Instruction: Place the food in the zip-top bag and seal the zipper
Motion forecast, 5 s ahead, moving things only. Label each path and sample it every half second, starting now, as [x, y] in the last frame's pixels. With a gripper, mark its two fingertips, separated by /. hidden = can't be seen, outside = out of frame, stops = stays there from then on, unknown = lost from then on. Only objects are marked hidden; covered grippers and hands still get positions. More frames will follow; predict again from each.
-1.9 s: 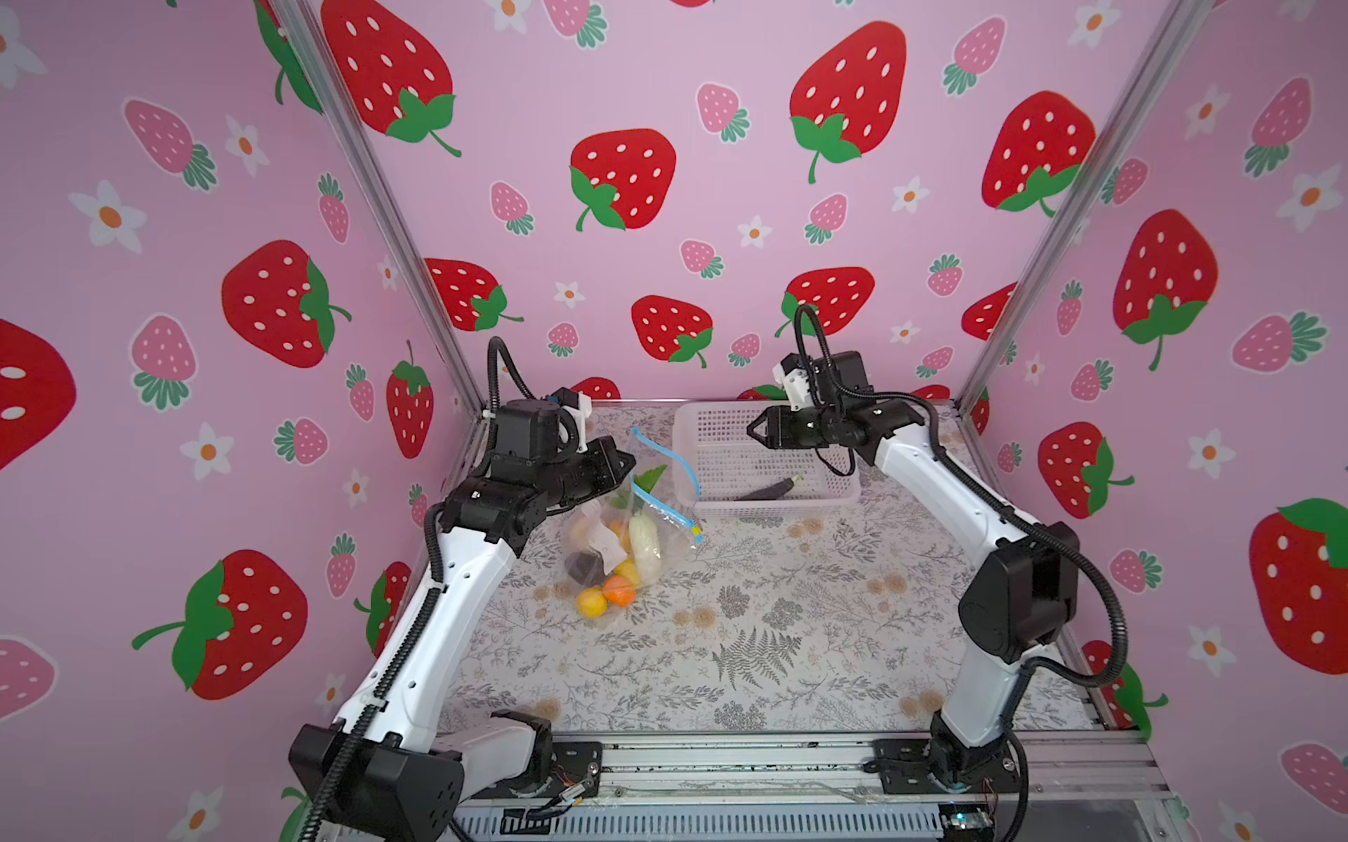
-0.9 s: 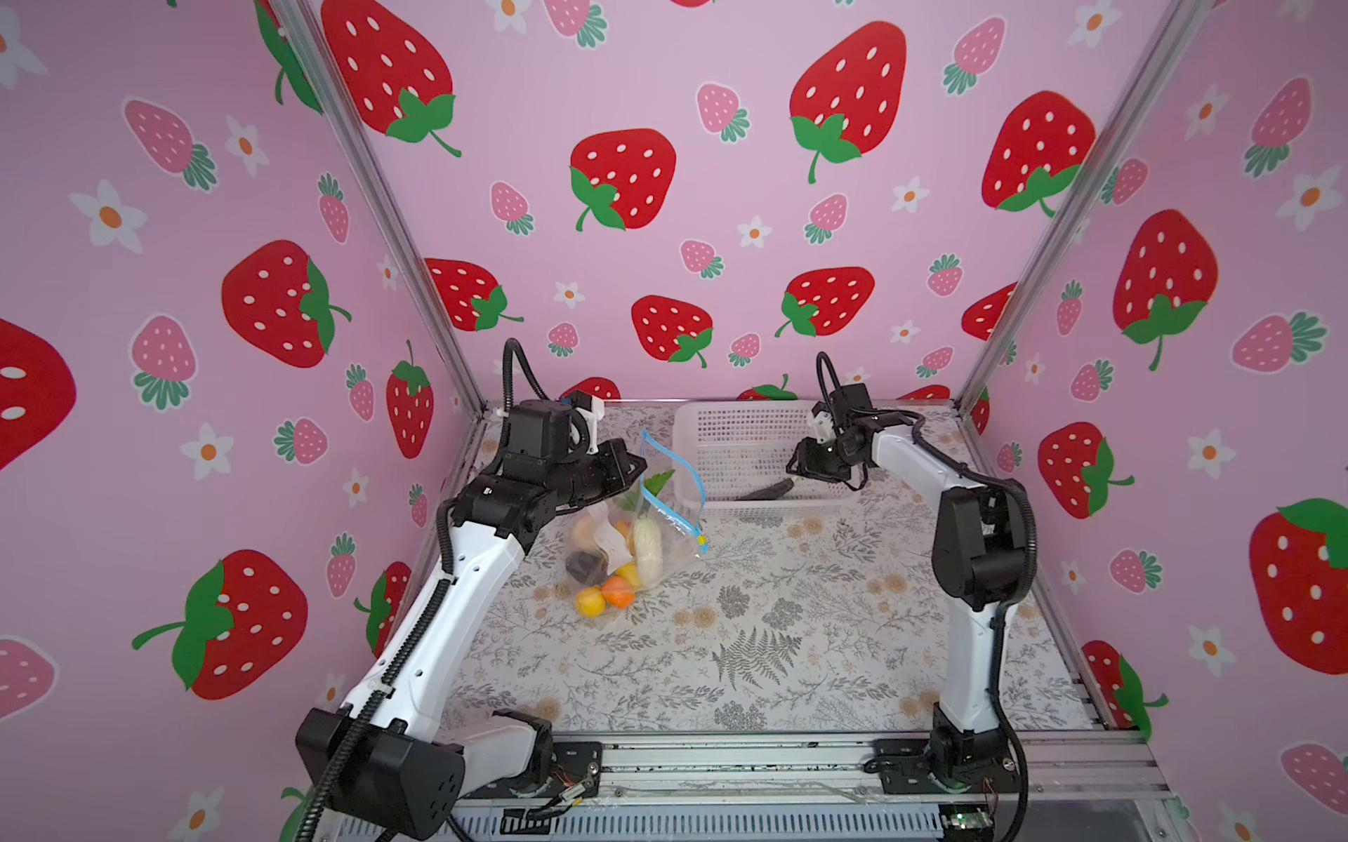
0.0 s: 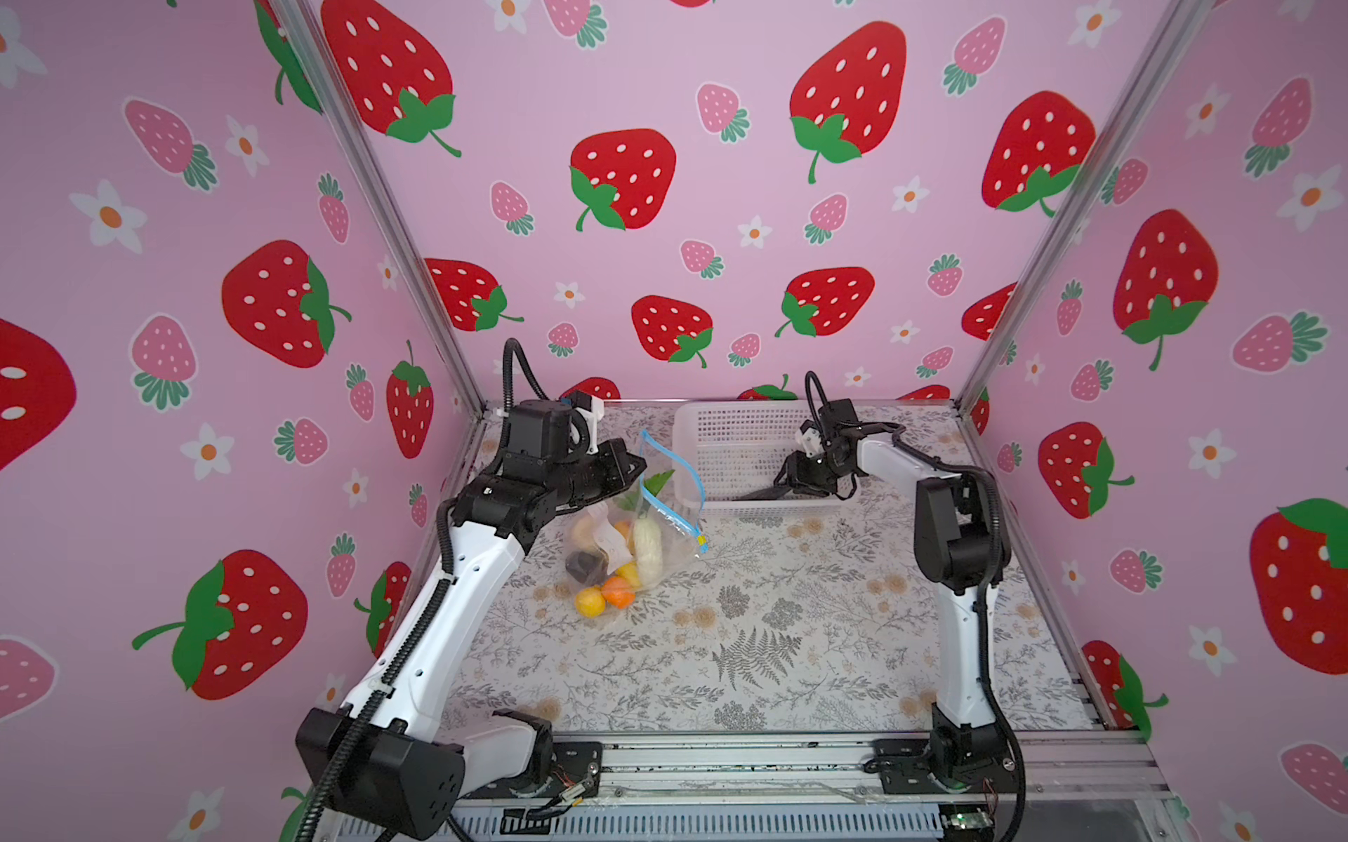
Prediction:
dark purple eggplant: [762, 493] [760, 490] [759, 485] [758, 484] [760, 483] [757, 474] [767, 444] [744, 417] [704, 432] [681, 458] [658, 484]
robot's right gripper: [775, 481]/[793, 487] [768, 472]/[781, 478] [761, 465]/[772, 471] [762, 465]/[769, 468] [761, 464]/[766, 467] [766, 446]/[770, 448] [780, 409]/[783, 411] [759, 369]/[763, 369] [713, 383]/[717, 383] [681, 423]/[685, 423] [664, 430]/[667, 430]

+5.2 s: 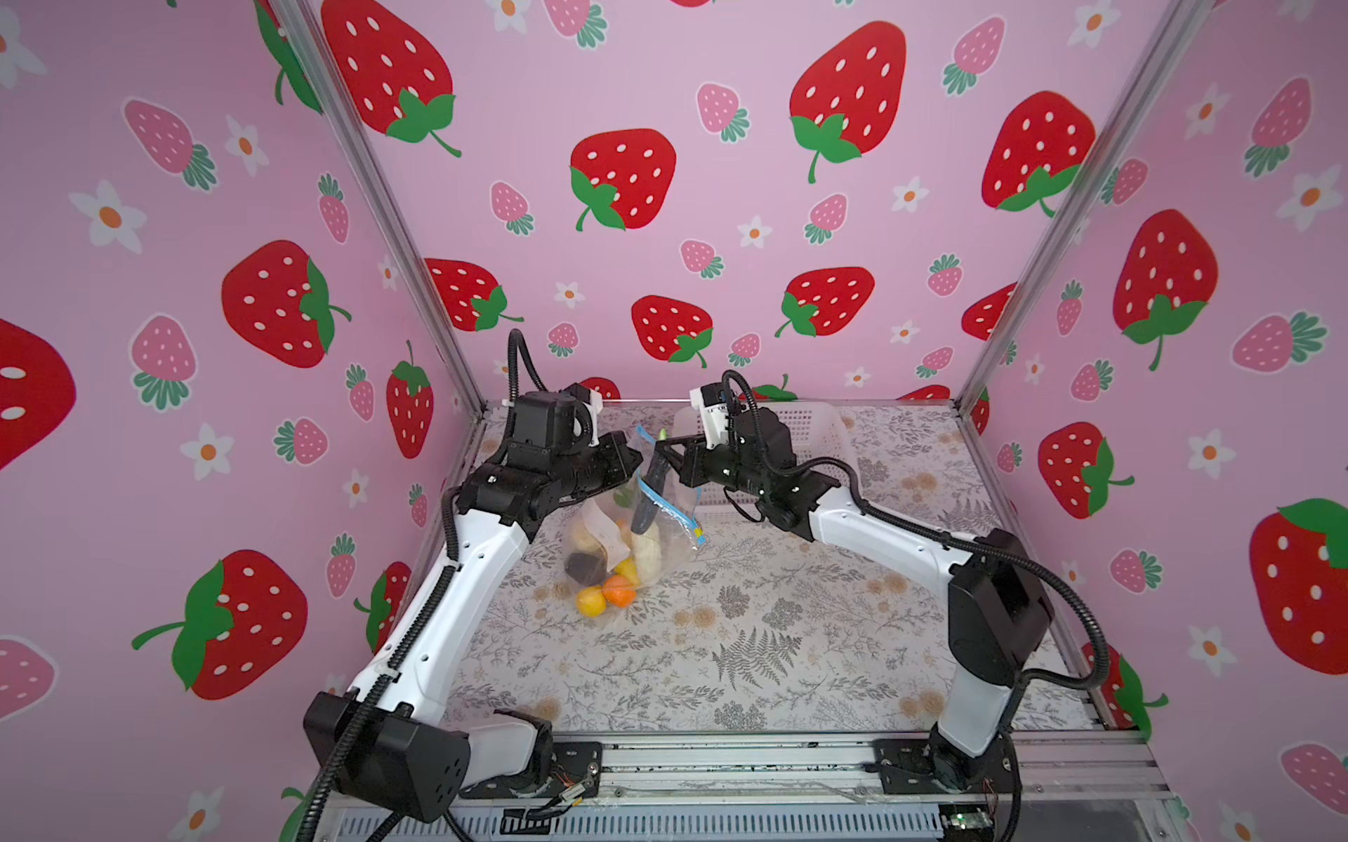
dark purple eggplant: [649, 495] [635, 529] [619, 558] stops
white plastic basket: [767, 457] [767, 457] [767, 457] [767, 457] [766, 456] [762, 446] [757, 430] stops
robot's right gripper: [656, 444]/[659, 443] [642, 462]/[650, 461] [639, 453]/[648, 451] [730, 458]/[738, 457] [748, 518]/[756, 518] [753, 499]/[761, 499] [752, 483]/[761, 483] [751, 484]/[762, 481] [709, 538]/[718, 523] [697, 545]/[702, 535] [692, 540]/[692, 539]

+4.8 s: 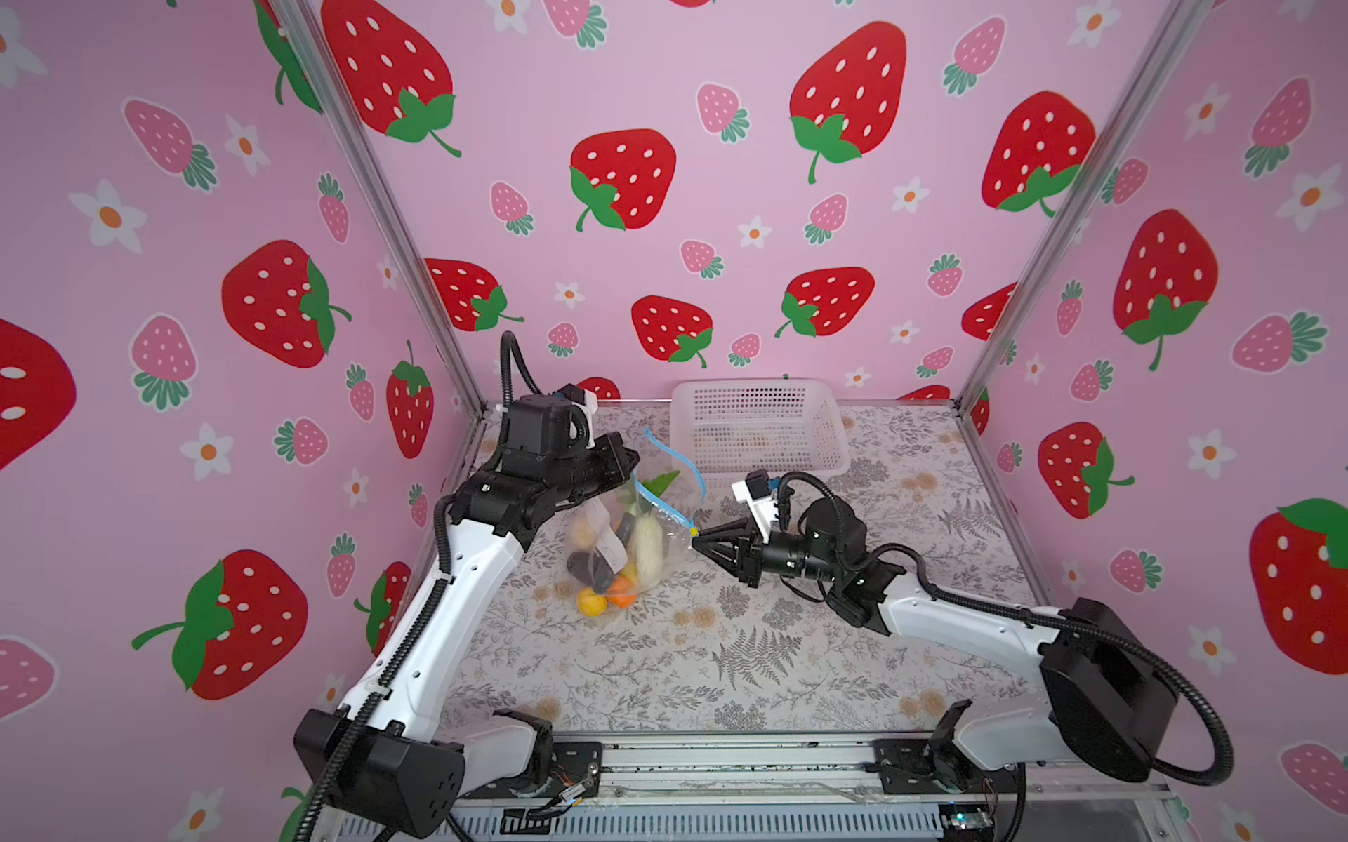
clear zip-top bag with blue zipper: [630, 522] [633, 521] [651, 515] [669, 510] [677, 506] [681, 506] stops
dark purple eggplant: [611, 560] [616, 559] [645, 557] [673, 555] [685, 554] stops
robot's left gripper: [637, 455]/[637, 455] [636, 454]/[636, 454] [627, 454]/[627, 454] [623, 467]/[634, 462] [634, 459]/[657, 457] [662, 417]/[683, 423] [701, 404]/[716, 409] [724, 437]/[735, 442] [726, 444]/[738, 453] [726, 427]/[739, 440] [738, 441]/[743, 446]
robot's right gripper: [692, 543]/[694, 538] [690, 537]/[691, 537] [698, 485]/[698, 485] [704, 469]/[704, 469] [715, 465]/[715, 464] [717, 461]/[717, 461] [726, 462]/[726, 461] [740, 452]/[740, 452] stops

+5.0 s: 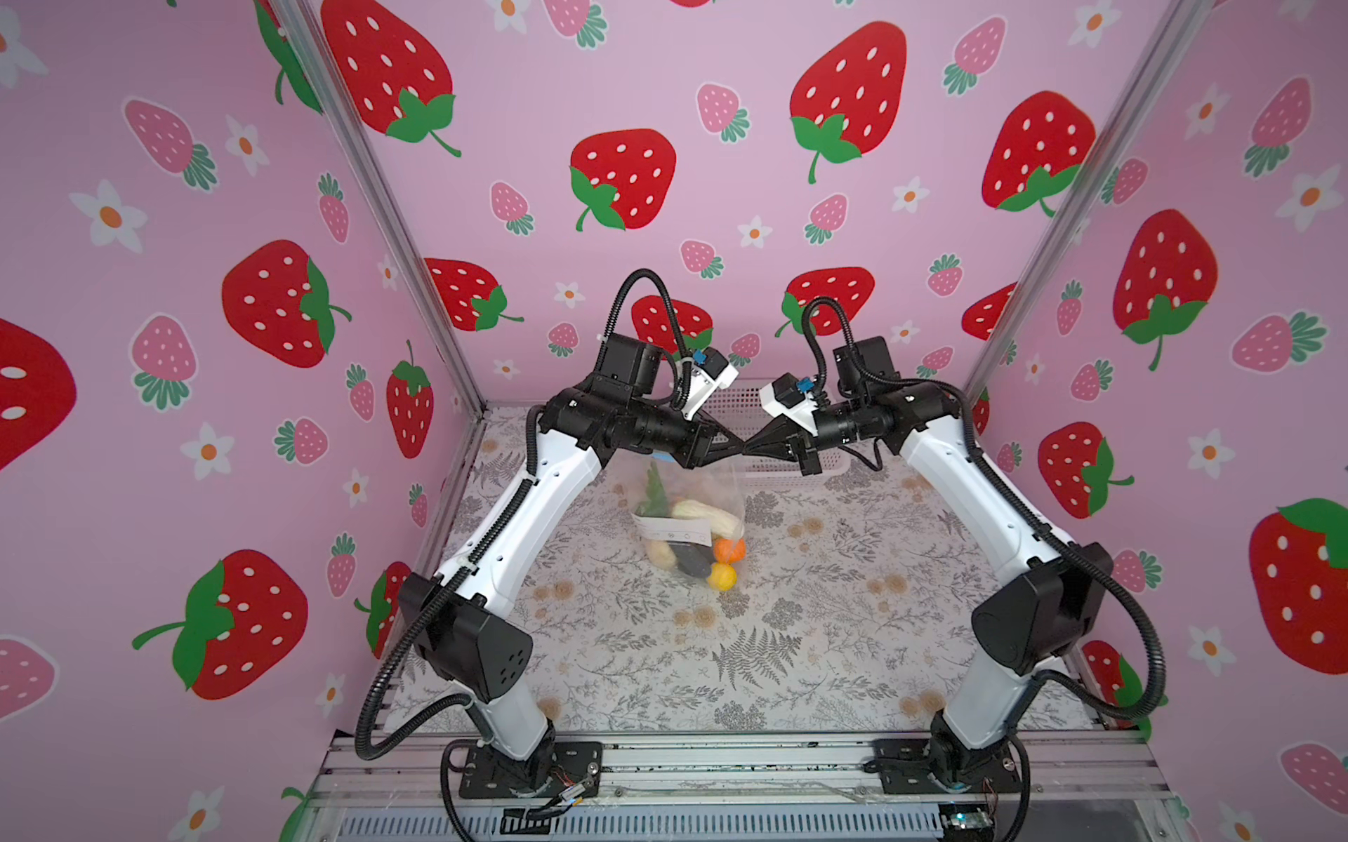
robot's left gripper: [738, 441]/[743, 446] [733, 443]/[737, 446] [731, 452]/[733, 454] [729, 451]/[731, 453] [724, 453]/[726, 455] stops

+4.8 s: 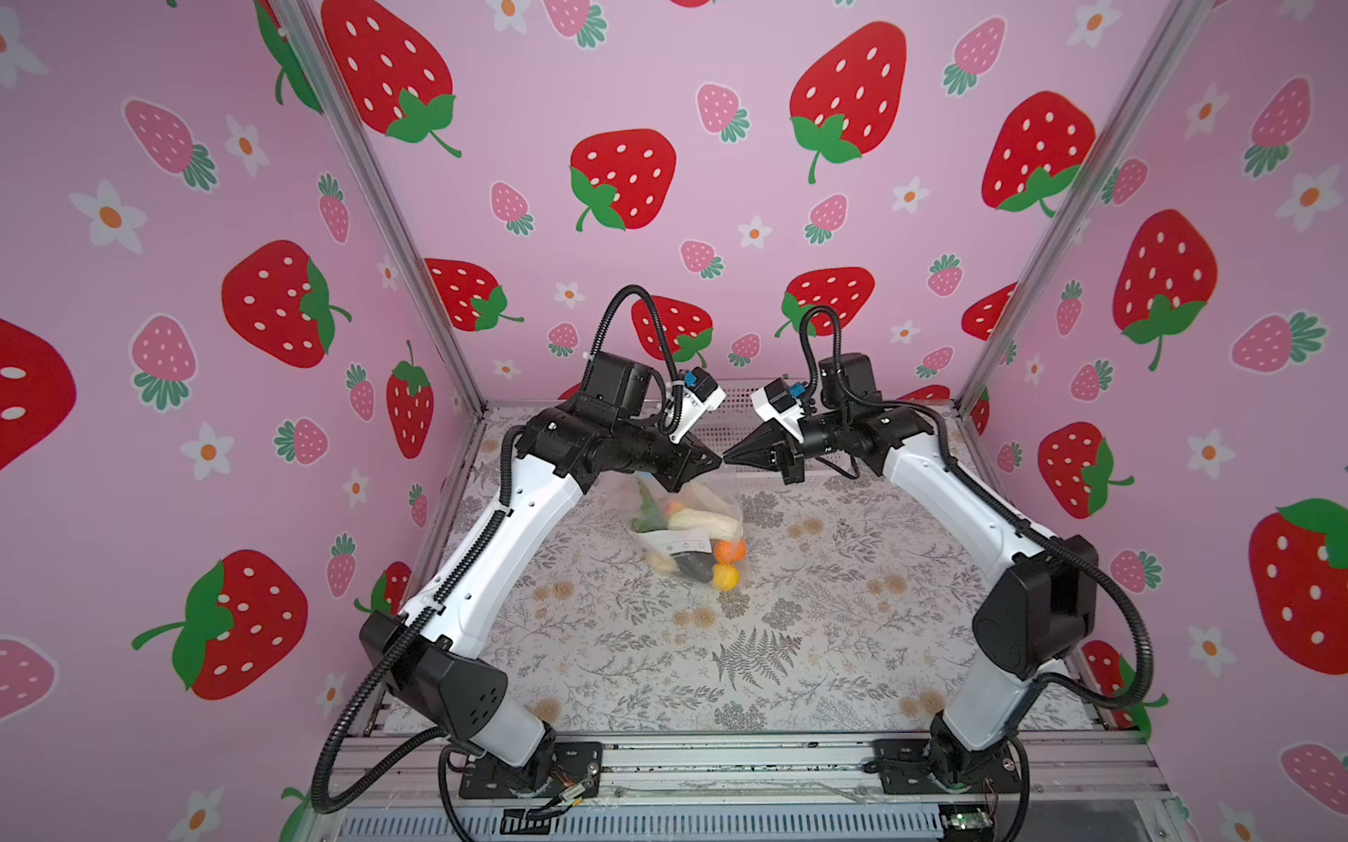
dark purple eggplant: [687, 560] [688, 560] [689, 560] [693, 560] [696, 561] [701, 562] [713, 562] [722, 562] [728, 559] stops
robot's left gripper: [717, 457]/[719, 459] [713, 452]/[715, 455] [707, 454]/[709, 456] [703, 453]/[705, 455] [696, 454]/[699, 456] [691, 457]/[693, 460] [687, 465]/[690, 467] [683, 474]/[686, 477] [674, 483]/[677, 486] [666, 492]/[668, 494] [658, 497]/[660, 499]
robot's right gripper: [724, 461]/[724, 461] [724, 454]/[724, 454] [725, 453]/[725, 453] [732, 448]/[732, 448] [744, 439]/[744, 439] [750, 435]/[750, 435] [752, 435]/[752, 434] [755, 433]/[755, 433] [761, 430]/[761, 430] stops

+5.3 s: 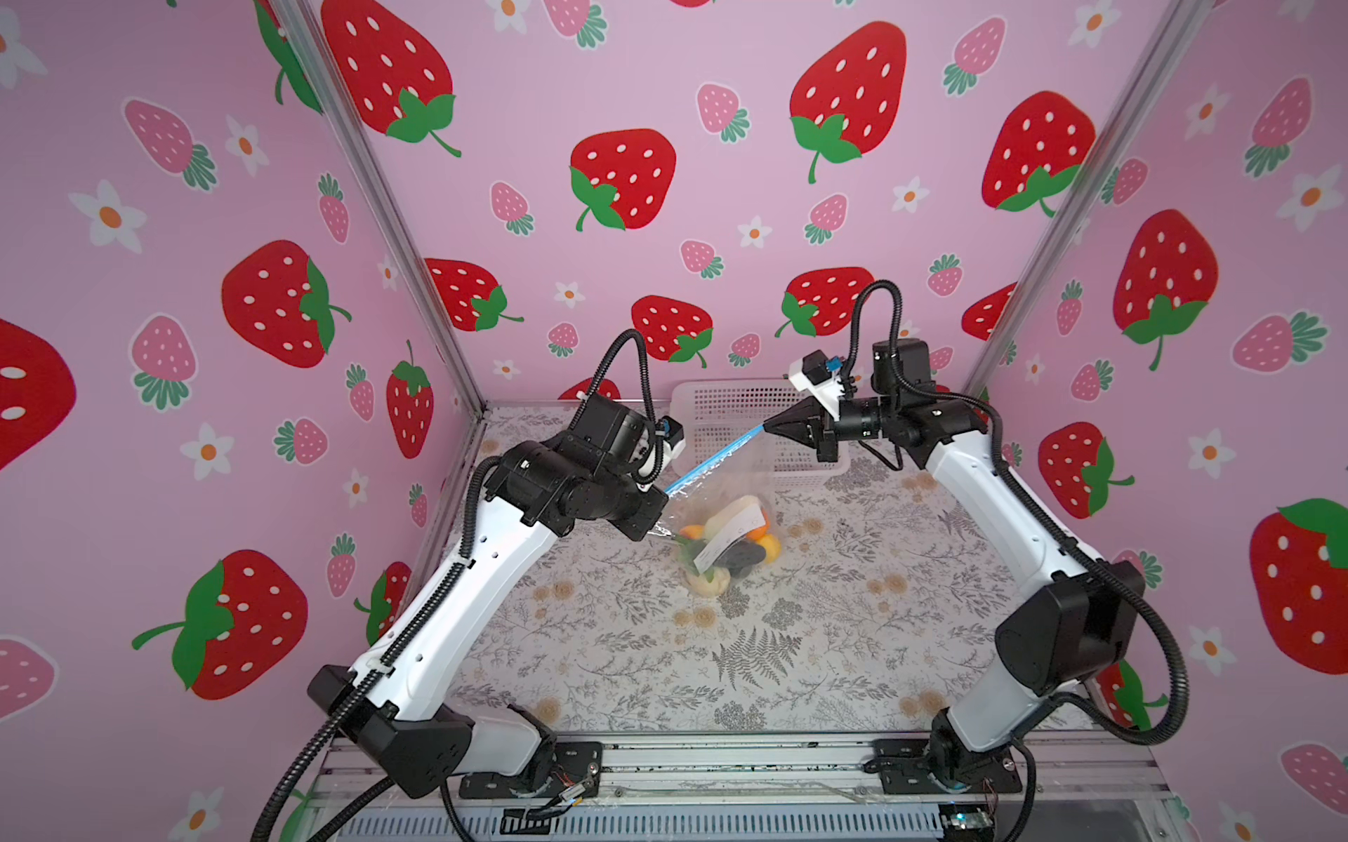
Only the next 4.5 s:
robot's left gripper: [655, 501]/[658, 503] [647, 508]/[649, 510] [644, 513]/[647, 515] [640, 516]/[643, 518] [636, 518]/[639, 520] [636, 519]/[639, 522] [638, 502]/[672, 531] [677, 453]/[703, 481] [688, 450]/[701, 464] [689, 452]/[700, 464]

